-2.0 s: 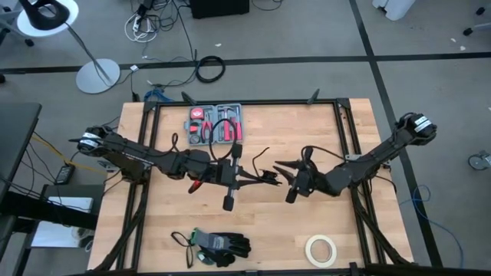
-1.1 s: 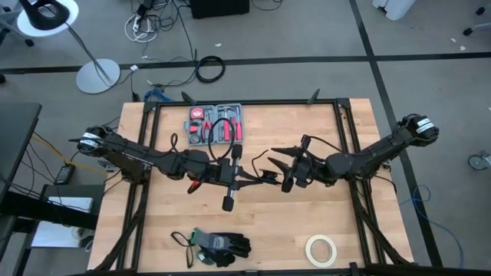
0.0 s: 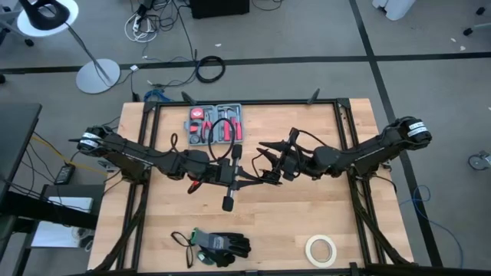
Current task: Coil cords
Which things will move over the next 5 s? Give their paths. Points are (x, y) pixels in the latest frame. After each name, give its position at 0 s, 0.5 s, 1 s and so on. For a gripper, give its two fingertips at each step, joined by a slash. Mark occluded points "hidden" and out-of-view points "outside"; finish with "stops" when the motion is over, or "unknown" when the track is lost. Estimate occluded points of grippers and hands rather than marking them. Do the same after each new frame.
black coiled cord: (265, 172) (266, 172) (266, 172) (266, 174) (268, 177) (271, 181) (271, 186) (274, 189) (275, 191) (275, 193) (275, 197)
robot's left gripper: (263, 182)/(263, 182) (263, 182)/(263, 182) (263, 182)/(263, 182) (263, 181)/(263, 181) (263, 181)/(263, 181) (261, 184)/(261, 184) (258, 187)/(258, 187) (259, 186)/(259, 186) (267, 198)/(267, 198) (267, 200)/(267, 200) (267, 203)/(267, 203)
robot's right gripper: (257, 147)/(259, 143) (258, 149)/(260, 145) (259, 147)/(259, 147) (256, 156)/(256, 156) (261, 176)/(261, 176) (283, 189)/(283, 189) (296, 199)/(296, 199) (295, 207)/(295, 207) (282, 204)/(282, 204) (269, 197)/(269, 196) (268, 202)/(267, 200)

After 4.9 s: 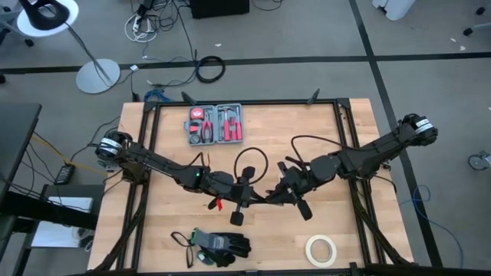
robot's right gripper: (268, 202)/(267, 200) (264, 193)/(263, 190) (265, 193)/(263, 191) (266, 191)/(264, 188) (267, 191)/(266, 190) (266, 187)/(265, 185) (276, 176)/(276, 174) (277, 183)/(277, 181) (276, 185)/(276, 179) (266, 185)/(266, 179) (266, 181)/(266, 176)

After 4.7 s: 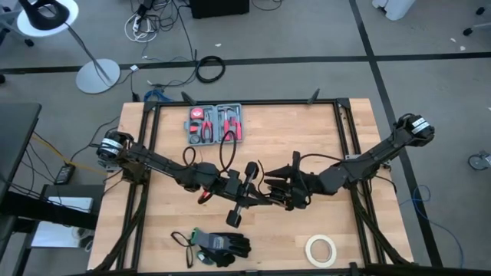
black coiled cord: (275, 192) (275, 191) (274, 190) (274, 188) (275, 188) (278, 190) (277, 192) (271, 196) (269, 204) (275, 215) (276, 218)
robot's left gripper: (272, 203)/(272, 203) (272, 200)/(272, 200) (272, 200)/(272, 200) (272, 198)/(272, 198) (272, 198)/(272, 198) (273, 200)/(273, 200) (268, 199)/(268, 199) (264, 198)/(264, 198) (264, 205)/(264, 205) (263, 205)/(263, 205) (263, 213)/(263, 213)
robot's right gripper: (265, 181)/(265, 175) (264, 179)/(264, 174) (260, 175)/(261, 170) (258, 172)/(259, 167) (259, 173)/(259, 172) (274, 188)/(274, 188) (289, 199)/(289, 199) (289, 200)/(289, 200) (286, 204)/(286, 204) (286, 211)/(286, 207) (286, 212)/(286, 209)

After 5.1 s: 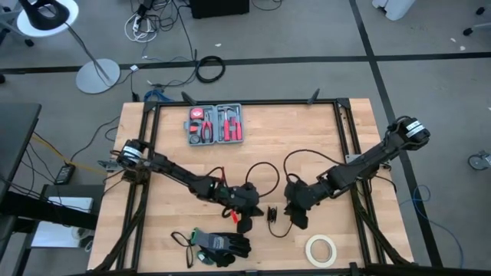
robot's left gripper: (263, 214)/(263, 214) (261, 215)/(261, 215) (254, 223)/(254, 226) (262, 211)/(260, 215) (259, 216)/(257, 223) (255, 220)/(254, 226) (263, 214)/(264, 219) (267, 210)/(269, 213) (267, 214)/(270, 217) (265, 224)/(267, 228) (267, 216)/(266, 223)
robot's right gripper: (285, 213)/(285, 210) (281, 214)/(283, 211) (283, 220)/(284, 213) (282, 211)/(280, 203) (294, 217)/(295, 209) (298, 217)/(299, 210) (281, 217)/(284, 211) (283, 213)/(286, 208) (287, 215)/(290, 208) (291, 212)/(293, 205) (297, 205)/(300, 198)

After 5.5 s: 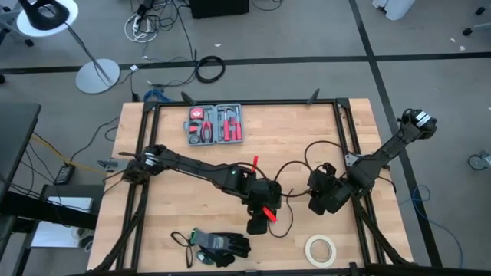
black coiled cord: (276, 218) (276, 218) (276, 218) (276, 217) (276, 216) (275, 214) (275, 209) stops
robot's left gripper: (270, 212)/(269, 219) (269, 213)/(267, 220) (271, 218)/(266, 222) (269, 214)/(263, 217) (270, 213)/(265, 215) (270, 215)/(268, 216) (270, 209)/(270, 209) stops
robot's right gripper: (306, 192)/(308, 185) (307, 192)/(309, 186) (307, 194)/(309, 188) (306, 194)/(308, 188) (306, 195)/(308, 189) (305, 197)/(307, 191) (304, 205)/(304, 199) (302, 210)/(300, 204) (297, 207)/(295, 201) (292, 205)/(290, 200) (294, 206)/(294, 206)

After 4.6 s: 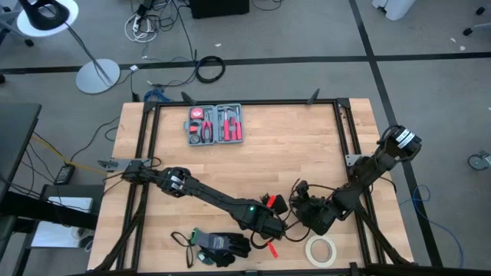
black coiled cord: (275, 206) (275, 207) (278, 210) (281, 209) (284, 209) (286, 209) (287, 209) (288, 209) (288, 207) (287, 205) (287, 203)
robot's left gripper: (267, 208)/(267, 208) (267, 208)/(267, 208) (269, 209)/(269, 209) (278, 215)/(278, 215) (282, 217)/(282, 217) (283, 216)/(283, 216) (286, 210)/(286, 210) (286, 206)/(286, 206) (285, 203)/(285, 203) (285, 198)/(285, 198) (282, 198)/(282, 198)
robot's right gripper: (291, 204)/(290, 200) (295, 209)/(295, 209) (297, 212)/(297, 212) (288, 208)/(288, 208) (282, 199)/(282, 199) (290, 195)/(290, 195) (298, 203)/(298, 203) (298, 212)/(298, 210) (298, 212)/(298, 209) (302, 214)/(302, 211) (305, 212)/(306, 209)

